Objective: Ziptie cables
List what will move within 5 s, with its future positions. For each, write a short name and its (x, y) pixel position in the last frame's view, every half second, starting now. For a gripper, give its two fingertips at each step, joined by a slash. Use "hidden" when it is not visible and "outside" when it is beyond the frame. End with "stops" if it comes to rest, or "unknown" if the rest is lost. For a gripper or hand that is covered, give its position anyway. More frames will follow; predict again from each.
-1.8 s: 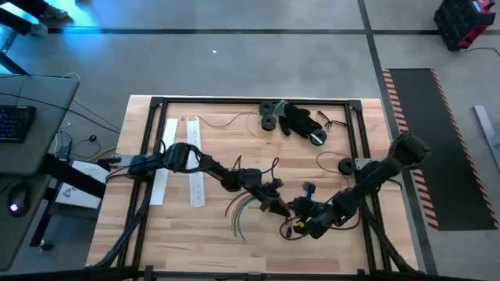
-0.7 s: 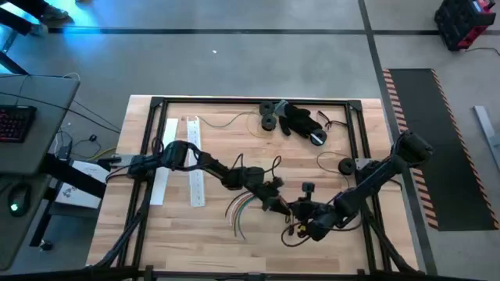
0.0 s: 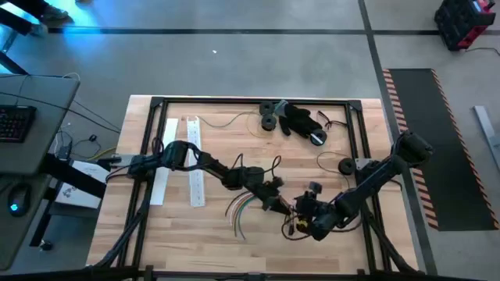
left gripper: (289, 215)/(291, 212) (289, 215)/(291, 212) (289, 215)/(291, 212) (290, 215)/(292, 212) (291, 218)/(293, 215) (294, 229)/(296, 226) (292, 228)/(295, 225) (293, 222)/(296, 219) (294, 220)/(297, 217) stops
right gripper: (290, 208)/(295, 198) (288, 208)/(292, 202) (287, 207)/(289, 204) (286, 207)/(288, 203) (293, 212)/(294, 202) (298, 216)/(302, 212) (291, 213)/(294, 209) (288, 210)/(291, 207) stops

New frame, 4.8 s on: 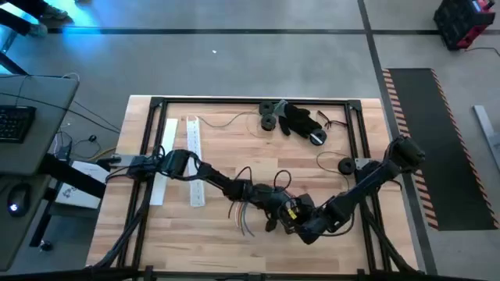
left gripper: (295, 218)/(298, 215) (296, 214)/(298, 211) (296, 212)/(298, 208) (296, 212)/(298, 208) (296, 210)/(298, 207) (297, 207)/(299, 204) (296, 209)/(298, 206) (297, 209)/(299, 206) (298, 205)/(301, 202) (300, 201)/(302, 198) (302, 198)/(303, 195)
right gripper: (285, 209)/(288, 205) (286, 207)/(290, 203) (286, 204)/(290, 200) (283, 201)/(287, 197) (284, 204)/(288, 199) (295, 201)/(299, 196) (283, 199)/(287, 195) (284, 198)/(288, 195) (292, 200)/(296, 196) (302, 201)/(305, 197) (305, 201)/(308, 196)

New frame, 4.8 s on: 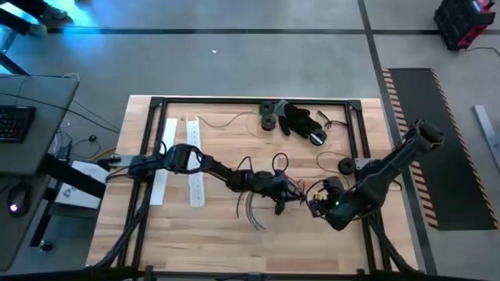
black zip tie: (301, 195) hidden hidden hidden hidden (295, 186) (293, 185) stops
left gripper: (302, 199)/(303, 196) (302, 196)/(303, 193) (302, 192)/(304, 189) (302, 190)/(304, 187) (301, 191)/(303, 188) (298, 189)/(300, 186) (295, 189)/(297, 185) stops
right gripper: (307, 203)/(310, 198) (301, 198)/(304, 193) (295, 192)/(297, 188) (291, 188)/(292, 184) (291, 187)/(293, 183) (292, 186)/(293, 182) (291, 182)/(293, 178) (290, 176)/(291, 173) (289, 176)/(291, 172) (289, 177)/(291, 174) (290, 186)/(292, 182)

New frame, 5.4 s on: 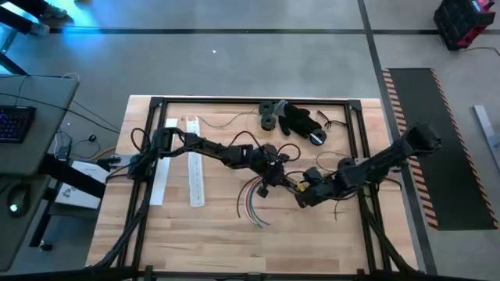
black zip tie: (291, 185) (291, 184) (288, 183) (285, 183) (277, 187) (272, 194) (272, 189) (275, 185) stops
left gripper: (291, 188)/(295, 184) (290, 188)/(294, 184) (284, 188)/(287, 185) (277, 189)/(280, 186) (269, 192)/(272, 190) (265, 196)/(268, 194) (266, 192)/(269, 189) (270, 186)/(273, 184) (273, 184)/(276, 181) (274, 186)/(277, 183) (275, 190)/(278, 188)
right gripper: (294, 191)/(297, 187) (293, 187)/(296, 183) (293, 188)/(297, 184) (293, 188)/(296, 183) (293, 180)/(296, 176) (297, 173)/(299, 169) (298, 178)/(300, 174) (285, 180)/(287, 177) (276, 180)/(277, 176) stops

